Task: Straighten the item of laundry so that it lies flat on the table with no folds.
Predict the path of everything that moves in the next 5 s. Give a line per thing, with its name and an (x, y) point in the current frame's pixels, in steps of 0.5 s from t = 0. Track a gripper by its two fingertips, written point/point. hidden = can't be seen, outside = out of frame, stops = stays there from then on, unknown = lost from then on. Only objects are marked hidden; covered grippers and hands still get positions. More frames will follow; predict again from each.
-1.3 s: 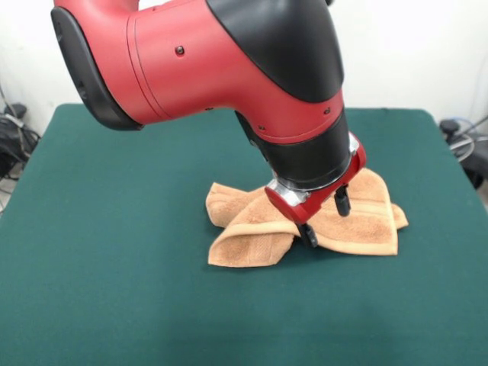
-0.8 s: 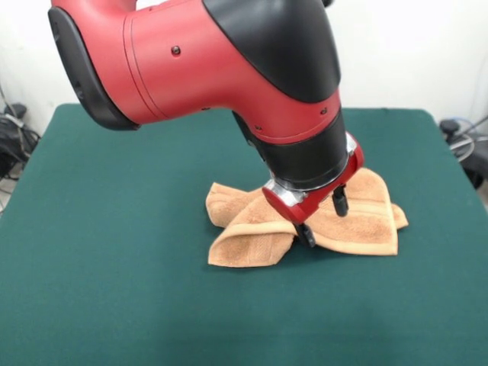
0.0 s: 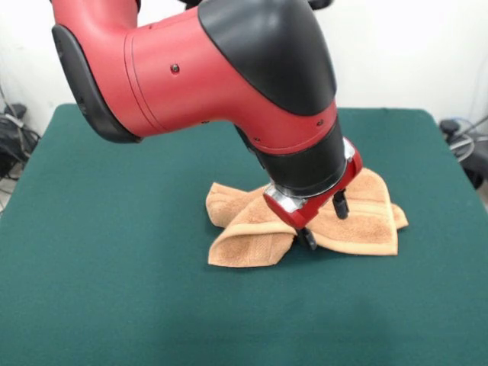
gripper: (343, 218)/(321, 242) (351, 221)/(330, 245) (358, 221)/(337, 245) (357, 221)/(336, 245) (357, 221)/(336, 245) (360, 230)/(338, 254) (363, 230)/(341, 254) stops

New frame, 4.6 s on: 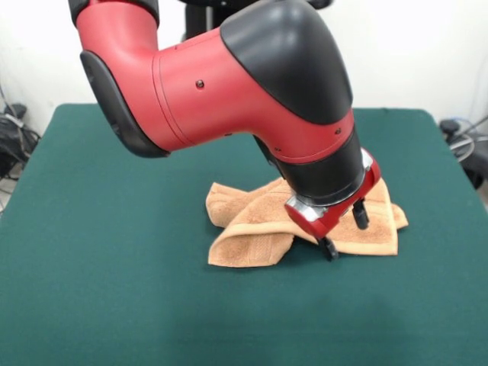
gripper: (364, 228)/(343, 252) (364, 226)/(343, 250) (363, 217)/(342, 241) (363, 214)/(344, 238) (364, 215)/(345, 239) (364, 215)/(345, 239) (364, 215)/(345, 239) (364, 215)/(345, 239) (364, 216)/(345, 239) (362, 216)/(343, 240) (353, 219)/(333, 242)

